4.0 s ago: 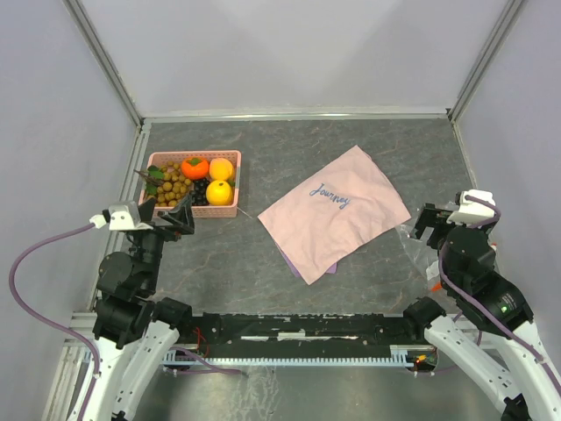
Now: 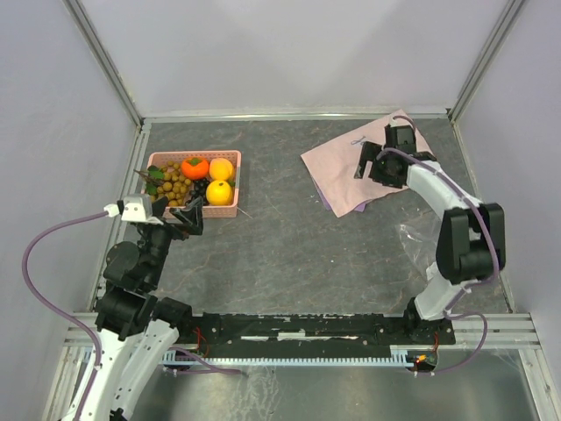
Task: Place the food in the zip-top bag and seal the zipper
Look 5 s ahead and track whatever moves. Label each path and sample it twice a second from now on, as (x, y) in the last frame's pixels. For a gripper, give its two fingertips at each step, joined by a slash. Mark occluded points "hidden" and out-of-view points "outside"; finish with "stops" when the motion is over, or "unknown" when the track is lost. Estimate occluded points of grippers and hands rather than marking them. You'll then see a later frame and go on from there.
clear zip-top bag with orange zipper: (441, 246) (441, 246) (441, 246) (430, 245) (401, 240) (359, 237) (321, 232) (286, 226) (284, 225) stops
robot's left gripper: (169, 196)/(201, 197) (176, 197)/(207, 201) (180, 198)/(211, 203) (183, 198)/(213, 204) (190, 200)/(218, 203) (218, 211)/(241, 210) (242, 230)/(261, 225) (250, 236)/(266, 230) (262, 239)/(271, 236) (267, 233)/(267, 233) (267, 225)/(267, 225)
robot's right gripper: (358, 176)/(382, 183) (388, 214)/(417, 223) (394, 229)/(422, 237) (405, 231)/(405, 231) (385, 224)/(385, 224) (338, 226)/(338, 226) (288, 248)/(288, 248) (272, 255)/(272, 255) (266, 254)/(266, 254) (277, 242)/(280, 240) (309, 223)/(317, 217)

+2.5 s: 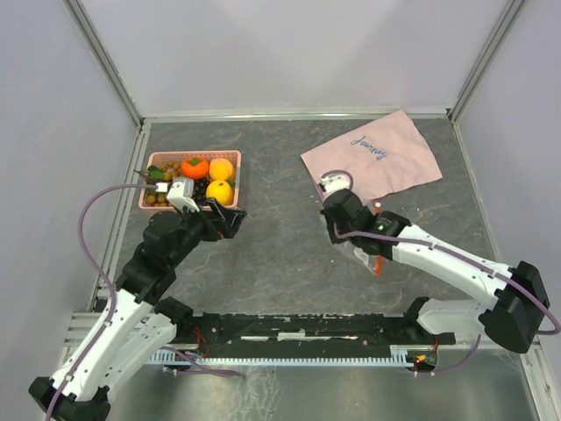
clear zip-top bag with orange zipper: (354, 237) (319, 231) (286, 226) (284, 225) (283, 224) (282, 223) (282, 222) (283, 221) (284, 221) (292, 222) (304, 222)
robot's left gripper: (222, 213)/(245, 211) (244, 231)/(262, 226) (251, 237)/(266, 231) (263, 239)/(271, 236) (267, 232)/(267, 232) (268, 225)/(268, 225) (270, 218)/(270, 218) (271, 219)/(271, 219) (271, 221)/(271, 221) (264, 224)/(267, 224) (245, 223)/(255, 220)
robot's right gripper: (332, 228)/(332, 228) (284, 250)/(284, 250) (271, 254)/(271, 254) (266, 254)/(266, 254) (281, 238)/(284, 235) (313, 221)/(321, 216) (317, 223)/(329, 220) (304, 226)/(314, 225) (305, 225)/(306, 225) (313, 217)/(313, 217) (326, 205)/(326, 205)

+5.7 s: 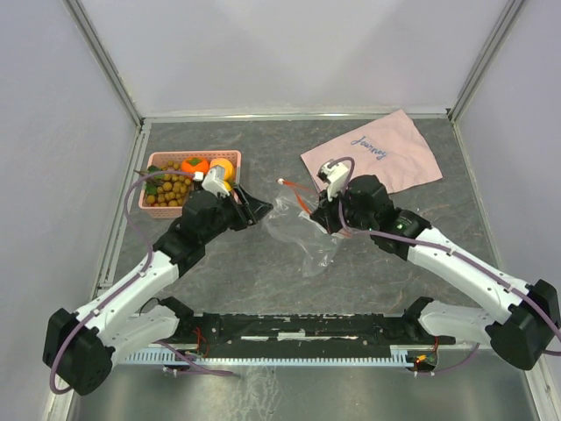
clear zip-top bag with orange zipper: (305, 227) (299, 236) (297, 238) (295, 228) (293, 218) (292, 218) (294, 217) (296, 220) (297, 224) (298, 222) (305, 217)
robot's left gripper: (259, 210)/(272, 206) (279, 207)/(291, 202) (287, 210)/(298, 207) (293, 204)/(293, 204) (289, 203)/(289, 203) (292, 205)/(292, 205) (282, 211)/(282, 211) (285, 214)/(285, 214) (292, 213)/(292, 213) (293, 215)/(293, 215) (287, 213)/(287, 213)
robot's right gripper: (311, 215)/(311, 215) (301, 221)/(301, 221) (298, 217)/(298, 217) (296, 219)/(297, 217) (304, 206)/(320, 193) (296, 209)/(311, 199) (328, 192)/(329, 192) (318, 201)/(333, 194) (301, 201)/(316, 189) (298, 198)/(308, 189) (322, 187)/(322, 187)

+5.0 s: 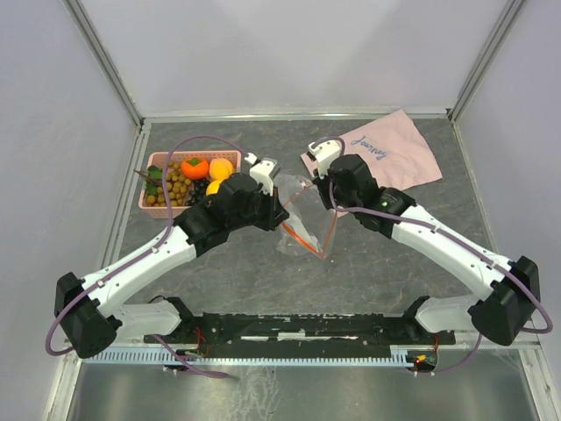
clear zip-top bag with orange zipper: (304, 218) (310, 214) (316, 211) (317, 210) (315, 208) (318, 211) stops
robot's left gripper: (288, 215)/(288, 215) (293, 210)/(303, 213) (300, 214)/(315, 217) (302, 214)/(307, 214) (287, 208)/(288, 208) (285, 206)/(302, 208) (250, 193)/(275, 192) (204, 187)/(231, 180) (201, 187)/(227, 182) (207, 197)/(231, 193) (206, 194)/(228, 190)
robot's right gripper: (320, 187)/(320, 187) (327, 187)/(327, 187) (330, 188)/(330, 188) (332, 188)/(332, 188) (342, 192)/(342, 192) stops

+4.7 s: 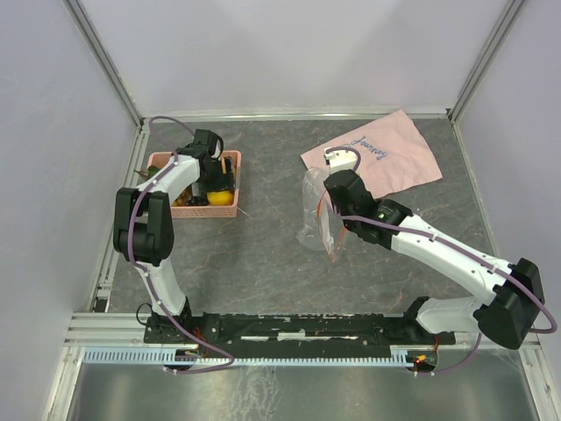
clear zip-top bag with orange zipper: (320, 214) (319, 215) (318, 216) (316, 217) (314, 218) stops
yellow apple: (220, 194) (220, 185) (230, 184) (268, 197) (298, 218) (305, 225) (302, 224) (302, 225) (309, 231) (314, 231) (315, 230)
robot's left gripper: (209, 197)/(231, 193) (203, 188)/(226, 184) (221, 189)/(243, 186) (259, 197)/(278, 202) (294, 212)/(306, 229) (307, 221)/(321, 242) (291, 219)/(310, 235) (290, 219)/(311, 233) (288, 221)/(311, 236) (276, 220)/(301, 228) (289, 226)/(296, 227)
robot's right gripper: (341, 190)/(341, 190) (339, 192)/(339, 192) (335, 190)/(335, 190) (330, 189)/(330, 189) (325, 193)/(325, 193) (322, 197)/(322, 197) (317, 200)/(317, 200) stops

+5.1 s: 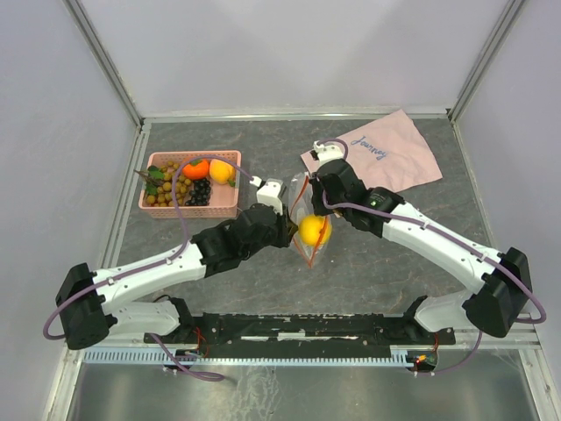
clear zip-top bag with orange zipper: (310, 219) (311, 213) (324, 200) (323, 207) (315, 220) (325, 222) (341, 218) (336, 218) (333, 218) (332, 220) (336, 222)
yellow apple: (315, 230) (316, 218) (324, 197) (320, 204) (307, 218) (320, 217) (343, 208) (338, 210) (335, 210) (331, 213) (335, 215)
robot's left gripper: (292, 225)/(296, 226) (302, 206)/(302, 206) (302, 204)/(302, 204) (309, 212)/(309, 212) (309, 214)/(309, 214) (306, 215)/(306, 215) (291, 207)/(309, 217) (232, 187)/(261, 188) (201, 186)/(229, 178) (205, 184)/(228, 173) (211, 176)/(232, 165)
robot's right gripper: (313, 199)/(313, 199) (325, 192)/(325, 192) (347, 177)/(347, 177) (347, 187)/(349, 186) (333, 193)/(341, 189) (334, 190)/(334, 190) (340, 185)/(340, 185) (340, 186)/(340, 186) (337, 186)/(337, 186) (332, 189)/(332, 189) (345, 188)/(345, 188)

